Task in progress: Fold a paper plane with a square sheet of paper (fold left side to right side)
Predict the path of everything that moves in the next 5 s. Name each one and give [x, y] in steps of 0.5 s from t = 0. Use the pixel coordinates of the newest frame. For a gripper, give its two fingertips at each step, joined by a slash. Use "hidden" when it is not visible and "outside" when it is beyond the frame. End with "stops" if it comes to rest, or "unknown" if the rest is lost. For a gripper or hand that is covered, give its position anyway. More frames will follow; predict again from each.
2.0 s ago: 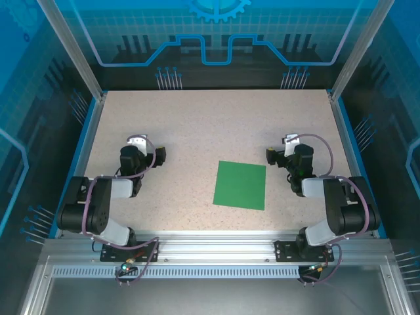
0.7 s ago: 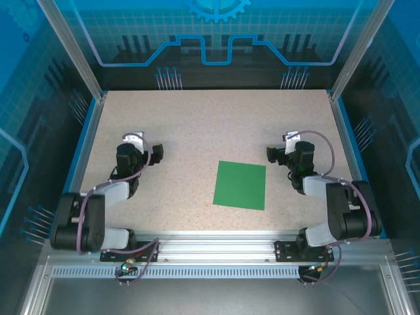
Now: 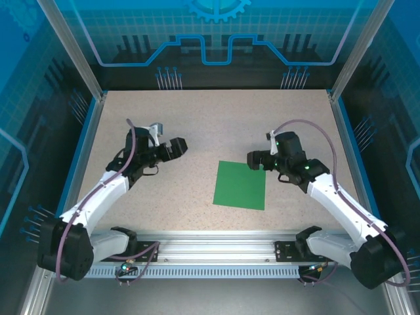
green paper sheet: [240, 185] [240, 185] [240, 185] [234, 180] [222, 171] [220, 169] [220, 169] [220, 168] [219, 167] [221, 162] [224, 156]
robot's left gripper: [168, 150]/[185, 144] [175, 154]/[192, 149] [175, 154]/[192, 149] [172, 155]/[190, 150] [171, 156]/[189, 150] [178, 162]/[194, 155] [198, 172]/[209, 166] [201, 178]/[211, 173] [202, 179]/[211, 175] [202, 178]/[211, 174] [187, 163]/[197, 156]
robot's right gripper: [252, 156]/[274, 154] [241, 194]/[264, 189] [233, 195]/[253, 190] [230, 194]/[248, 190] [214, 180]/[232, 177] [215, 166]/[234, 162] [223, 156]/[244, 154] [222, 159]/[242, 157] [219, 163]/[238, 160] [220, 167]/[231, 166] [221, 166]/[226, 166]

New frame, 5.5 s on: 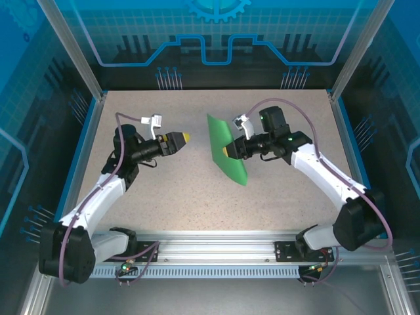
green paper sheet: [226, 150] [222, 149] [217, 149] [219, 156] [212, 171] [210, 173] [213, 173] [216, 173] stops
robot's left gripper: [180, 138]/[189, 136] [188, 135]/[192, 141] [194, 142]/[194, 142] [196, 148]/[196, 148] [194, 165]/[194, 165] [192, 165]/[192, 165] [197, 163]/[203, 159] [208, 161]/[211, 159] [211, 161]/[211, 161] [211, 161]/[211, 161] [205, 161]/[210, 158]
robot's right gripper: [224, 151]/[227, 149] [218, 154]/[220, 149] [222, 151]/[224, 145] [232, 149]/[246, 142] [230, 163]/[236, 163] [227, 174]/[229, 174] [228, 176]/[230, 176] [227, 172]/[233, 173] [218, 163]/[226, 165] [213, 167]/[218, 168] [219, 168]/[219, 168]

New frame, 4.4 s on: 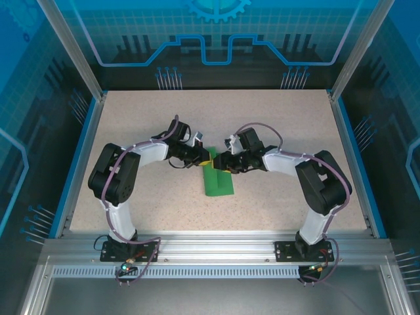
robot's left gripper: [211, 161]/[211, 161] [209, 162]/[211, 160] [200, 163]/[208, 160] [205, 172]/[214, 169] [207, 174]/[214, 171] stops
robot's right gripper: [213, 167]/[219, 169] [216, 167]/[216, 167] [225, 170]/[225, 170] [229, 172]/[229, 172] [229, 172]/[230, 172] [237, 170]/[245, 171] [244, 167]/[259, 172] stops

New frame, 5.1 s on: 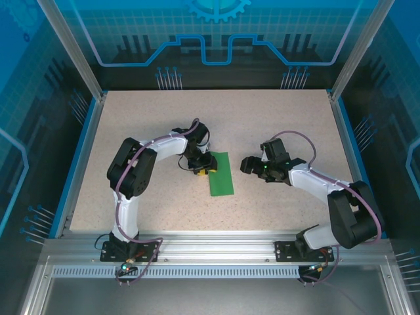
robot's left gripper: [207, 174]/[215, 172] [207, 174]/[215, 173] [207, 174]/[215, 173] [207, 174]/[215, 173] [207, 174]/[215, 173] [207, 174]/[215, 173] [207, 174]/[215, 173] [203, 171]/[215, 169] [216, 165]/[221, 164] [216, 174]/[219, 173] [212, 176]/[215, 175]
robot's right gripper: [244, 167]/[259, 172] [243, 167]/[258, 172] [243, 167]/[258, 172] [243, 167]/[258, 172] [239, 169]/[250, 173] [227, 172]/[229, 172] [227, 175]/[228, 176] stops

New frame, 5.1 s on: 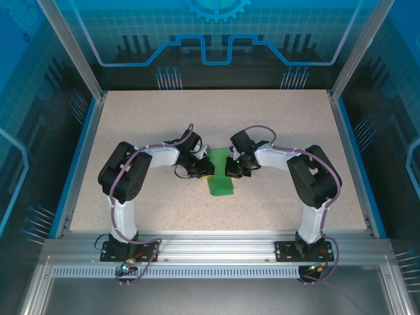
robot's left gripper: [211, 176]/[213, 175] [202, 173]/[204, 172] [214, 173]/[216, 173] [214, 176]/[216, 176] [214, 177]/[216, 176] [215, 177]/[216, 176] [215, 177]/[217, 177] [213, 184]/[215, 183] [213, 194]/[215, 194] [212, 200]/[214, 200] [208, 177]/[210, 177]
robot's right gripper: [228, 176]/[228, 176] [228, 176]/[228, 176] [228, 176]/[228, 176] [228, 176]/[228, 176] [226, 170]/[226, 170] [218, 164]/[218, 164] [218, 166]/[218, 166] stops

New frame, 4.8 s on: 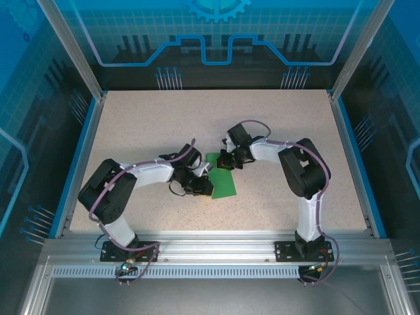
robot's left gripper: [210, 195]/[212, 195] [212, 169]/[214, 168] [212, 171]/[214, 170] [212, 171]/[214, 171] [212, 171]/[214, 171] [212, 171]/[214, 170] [212, 168]/[214, 167] [211, 160]/[213, 159] [209, 153]/[211, 152] [200, 144]/[203, 142] [194, 140]/[199, 139]
robot's right gripper: [219, 167]/[219, 167] [219, 167]/[219, 167] [219, 167]/[219, 167] [219, 166]/[221, 166] [226, 181]/[227, 181] [229, 187]/[229, 187] [230, 186]/[230, 186] [229, 185]/[229, 185] [229, 185]/[229, 185] [228, 185]/[228, 185] [225, 185]/[226, 185]

